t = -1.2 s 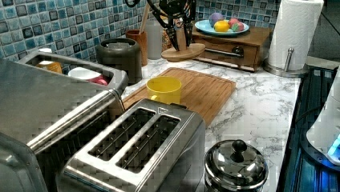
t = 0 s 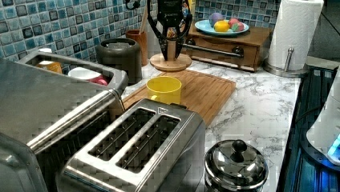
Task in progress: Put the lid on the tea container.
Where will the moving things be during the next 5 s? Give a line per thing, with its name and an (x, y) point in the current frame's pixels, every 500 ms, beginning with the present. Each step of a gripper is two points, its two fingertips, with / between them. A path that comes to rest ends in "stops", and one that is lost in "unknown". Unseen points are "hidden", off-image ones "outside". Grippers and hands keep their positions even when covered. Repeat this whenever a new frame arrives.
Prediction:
round wooden lid with peg handle: (171, 59) (165, 57) (164, 54) (156, 34) (135, 10) (122, 7) (119, 24) (119, 36) (119, 39) stops
black robot gripper: (166, 59)/(177, 57) (161, 57)/(172, 56) (159, 54)/(169, 53) (151, 33)/(161, 32) (131, 10)/(141, 9) (118, 7)/(127, 7) (114, 24)/(124, 23) (114, 35)/(126, 34) (114, 36)/(131, 34) (112, 34)/(139, 31) (111, 34)/(138, 31)

